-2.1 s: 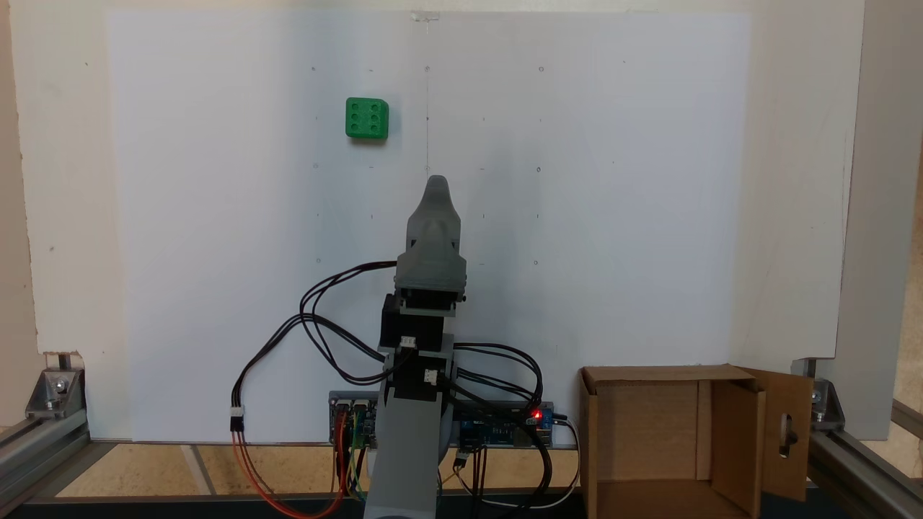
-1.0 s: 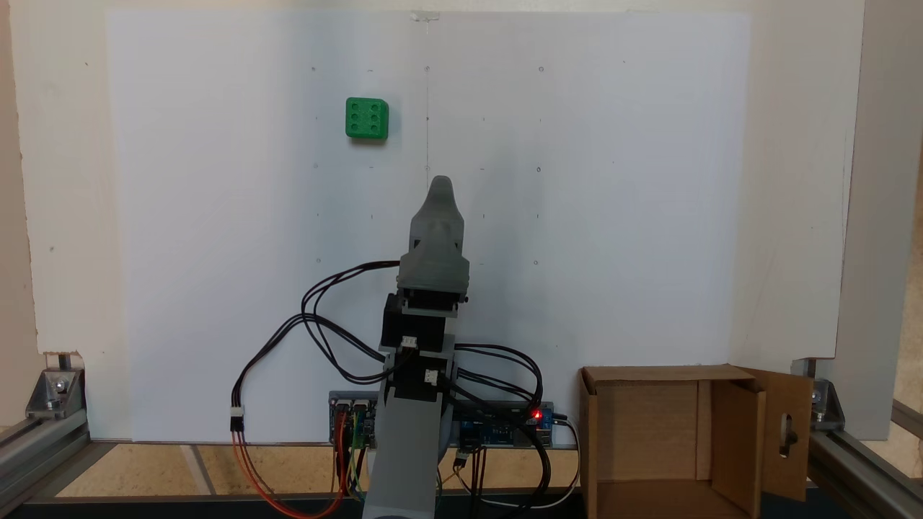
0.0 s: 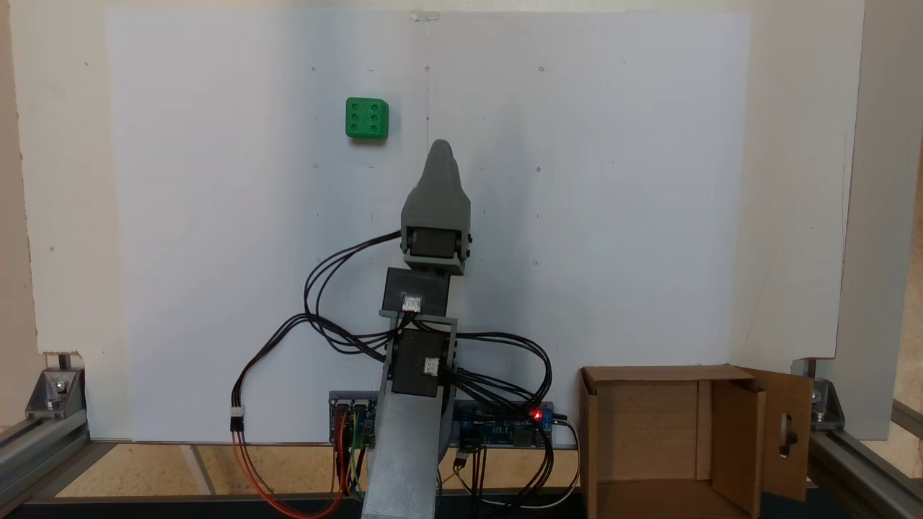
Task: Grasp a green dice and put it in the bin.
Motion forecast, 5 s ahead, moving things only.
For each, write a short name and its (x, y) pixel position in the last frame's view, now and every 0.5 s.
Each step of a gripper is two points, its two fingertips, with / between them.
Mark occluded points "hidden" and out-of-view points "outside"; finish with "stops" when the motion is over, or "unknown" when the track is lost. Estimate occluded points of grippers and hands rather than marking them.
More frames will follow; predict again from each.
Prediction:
gripper: (438, 142)/(445, 159) (386, 125)/(384, 163) (401, 151)/(392, 216) (389, 100)/(375, 169) (381, 85)/(369, 151) (365, 86)/(359, 153) (373, 74)/(365, 141) (370, 57)/(363, 124) (368, 65)/(362, 131) (375, 79)/(368, 141) (378, 82)/(370, 142)

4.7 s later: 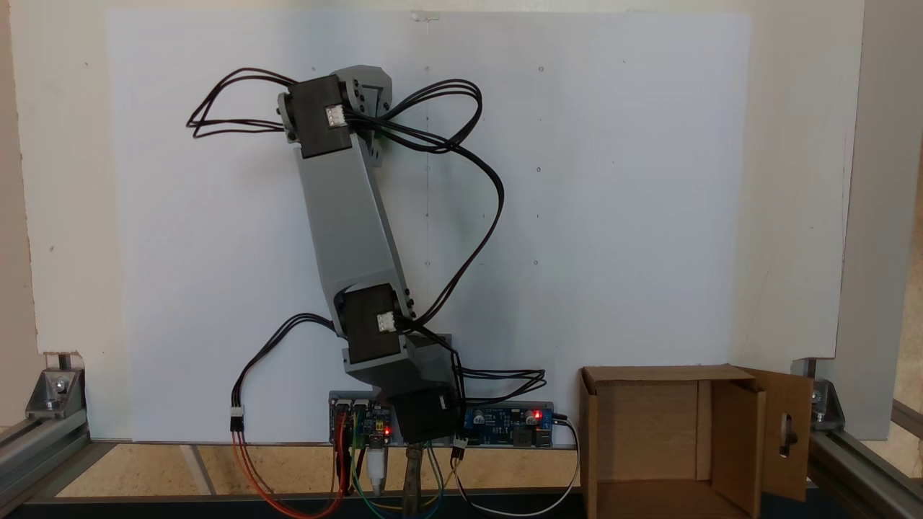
green dice: (366, 118) (367, 121) (369, 123) (371, 124) hidden hidden (581, 231) (653, 377) (685, 461) (658, 439) (649, 428)
gripper: (374, 75)/(367, 136) (378, 81)/(370, 140) (380, 81)/(371, 139) (381, 84)/(372, 136) (378, 108)/(373, 136) (355, 87)/(350, 120) (507, 144)/(486, 172) (728, 365)/(691, 373) (709, 500)/(677, 498) (695, 452)/(665, 455) (782, 478)/(711, 470)

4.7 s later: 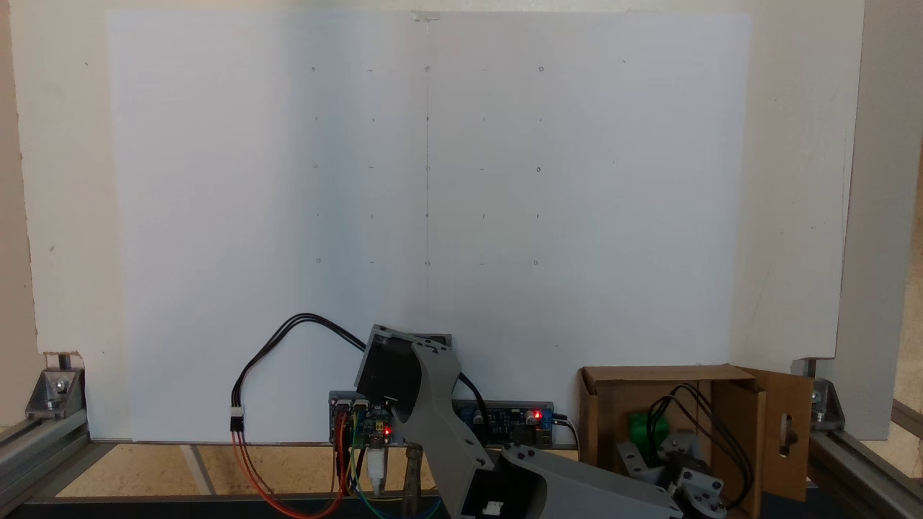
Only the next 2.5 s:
gripper: (695, 440)/(655, 445) (859, 422)/(773, 409) (546, 163)/(516, 194) (452, 152)/(443, 189) (433, 157)/(430, 178) (428, 195)/(426, 189)

